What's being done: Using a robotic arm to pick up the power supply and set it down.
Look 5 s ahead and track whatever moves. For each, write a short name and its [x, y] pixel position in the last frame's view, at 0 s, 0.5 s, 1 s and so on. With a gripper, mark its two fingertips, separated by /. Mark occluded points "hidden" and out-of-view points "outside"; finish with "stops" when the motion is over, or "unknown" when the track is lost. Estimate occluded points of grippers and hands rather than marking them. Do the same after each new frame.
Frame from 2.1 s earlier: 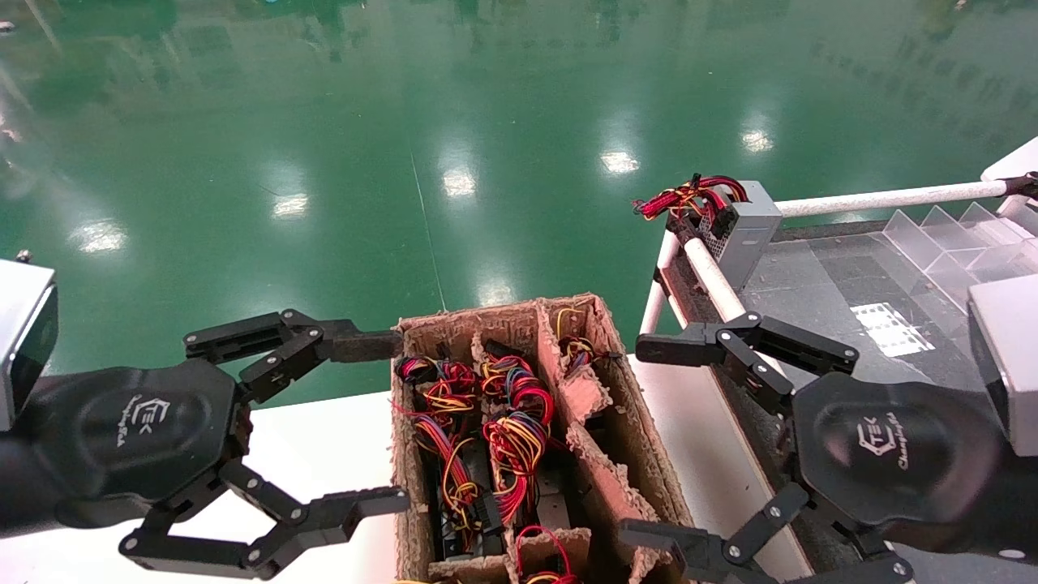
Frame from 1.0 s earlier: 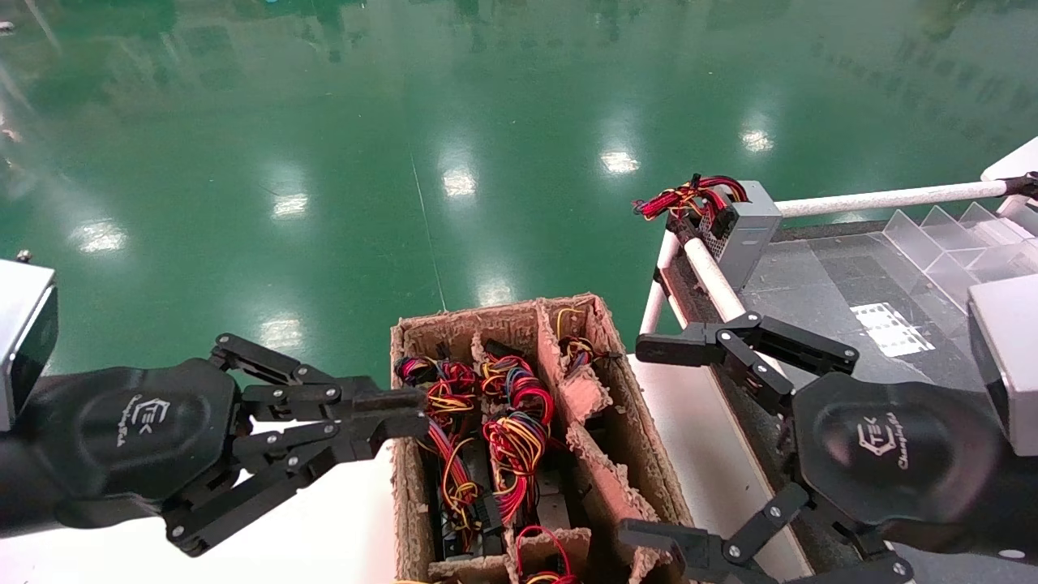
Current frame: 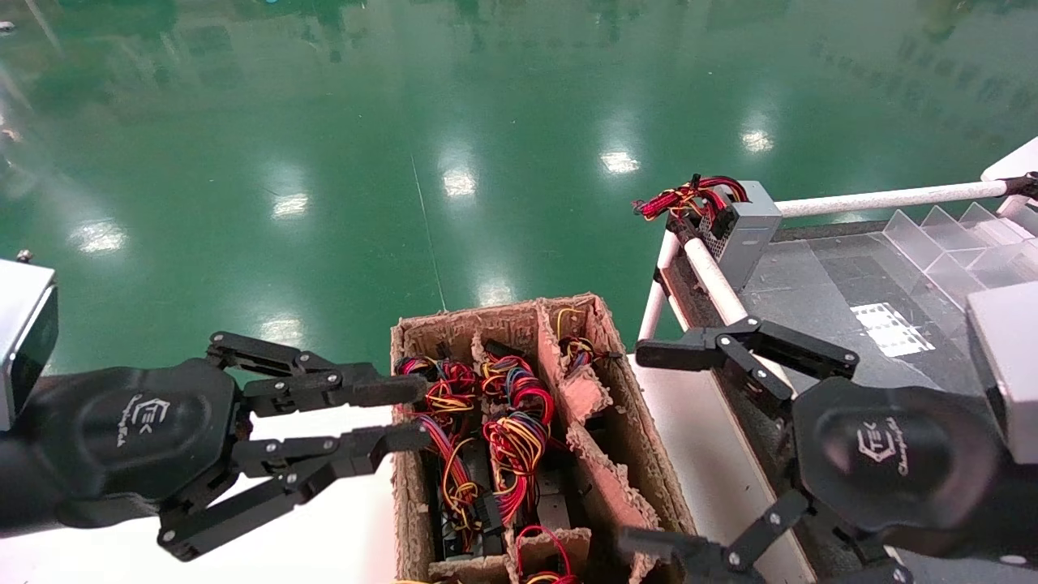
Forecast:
grey power supply with coloured cables: [577, 370] [577, 370] [577, 370] [577, 370] [577, 370] [578, 368] [582, 358] [582, 343] [585, 321] [600, 274] [663, 156]
robot's left gripper: [428, 425]/[428, 401] [421, 460]/[420, 372] [402, 498]/[405, 346] [392, 513]/[397, 338] stops
robot's right gripper: [632, 502]/[645, 371] [644, 434]/[662, 350] [639, 405]/[649, 331] [606, 398]/[613, 331] [582, 390]/[585, 342] [578, 373]/[579, 353] [590, 330]/[592, 323] [602, 277]/[604, 271] [609, 231]/[612, 224] [632, 138]/[636, 131] outside

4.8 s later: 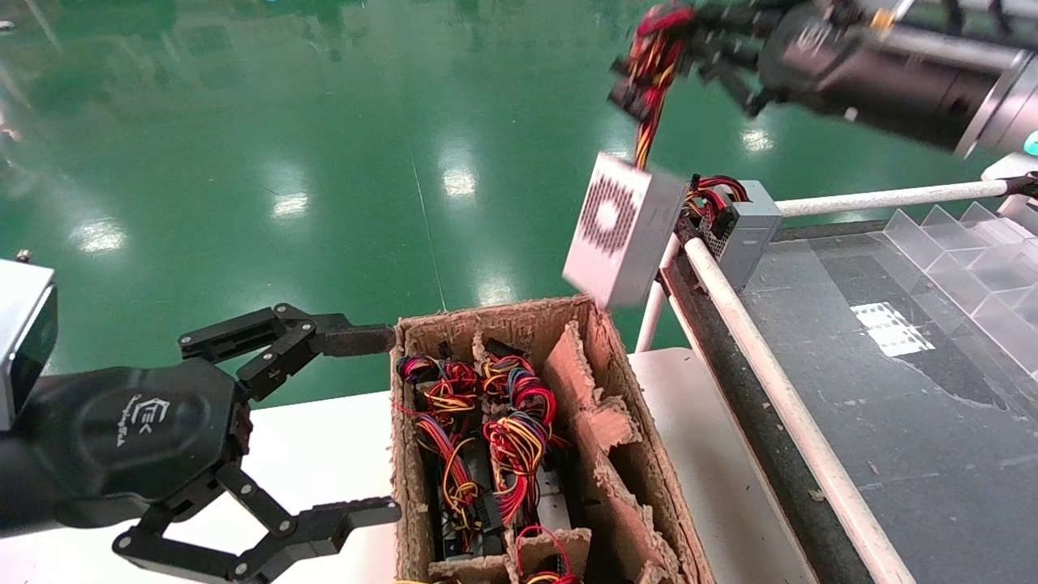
grey power supply with coloured cables: [628, 201] [717, 88] [866, 99] [894, 147] [885, 189] [804, 203] [788, 212] [785, 216] [784, 216] [773, 220] [770, 221]
robot's right gripper: [669, 41]/[673, 33] outside outside outside [925, 57]/[932, 51] [843, 81]/[849, 76] [799, 98]/[805, 92] [791, 104]/[797, 98] [790, 105]/[808, 88] [770, 154]/[808, 122] [785, 108]/[844, 78]

